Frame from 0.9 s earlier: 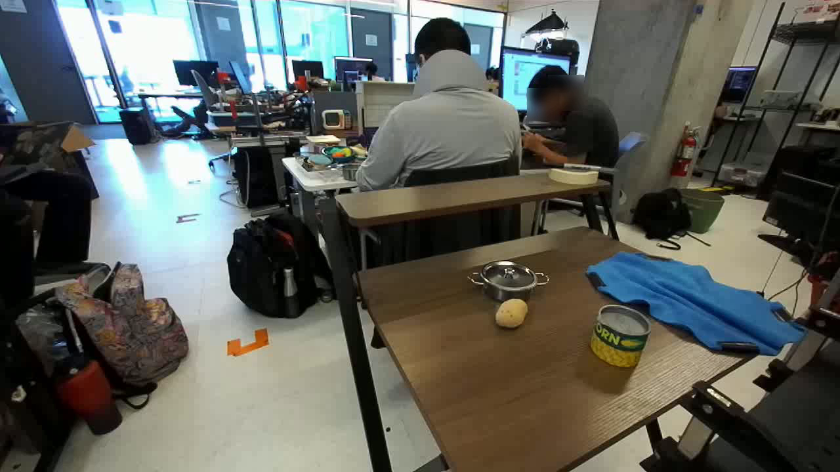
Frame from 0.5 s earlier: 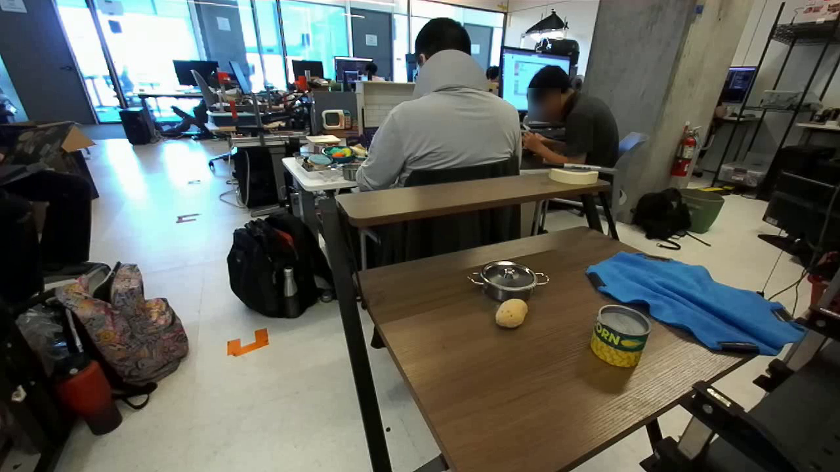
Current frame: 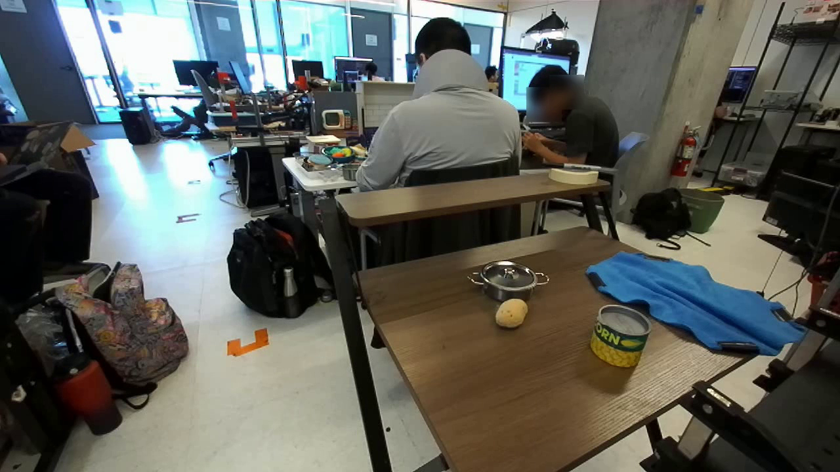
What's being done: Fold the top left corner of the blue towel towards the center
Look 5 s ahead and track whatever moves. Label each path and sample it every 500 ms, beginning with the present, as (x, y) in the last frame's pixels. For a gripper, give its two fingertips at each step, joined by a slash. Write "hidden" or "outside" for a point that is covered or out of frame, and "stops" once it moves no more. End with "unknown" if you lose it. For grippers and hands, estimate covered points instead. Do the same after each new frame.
gripper: outside outside outside/(837, 71) (746, 137)/(667, 114) (655, 191)/(595, 174) (626, 228)/(575, 214) (630, 249)/(579, 241) (629, 272)/(579, 266) (617, 282)/(576, 277) (595, 282)/(582, 280) (585, 271)/(583, 271)

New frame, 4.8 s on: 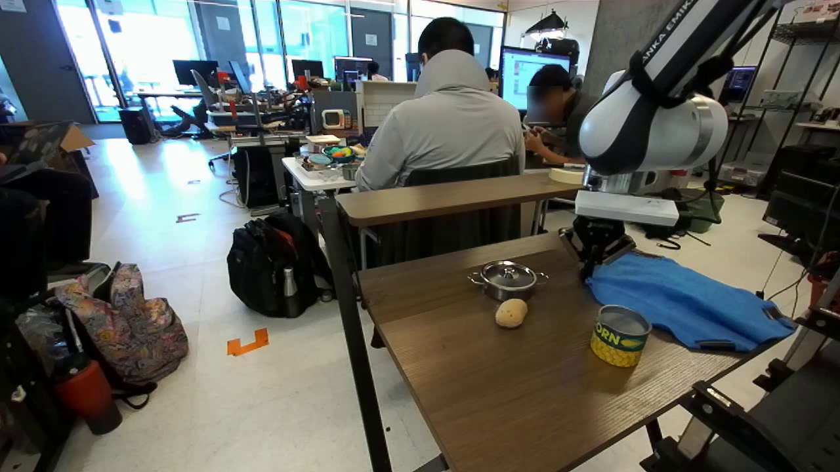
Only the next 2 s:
gripper: (586, 279)/(584, 279) (593, 254)/(591, 253) (638, 247)/(636, 247) (670, 265)/(667, 265) (664, 292)/(661, 292)

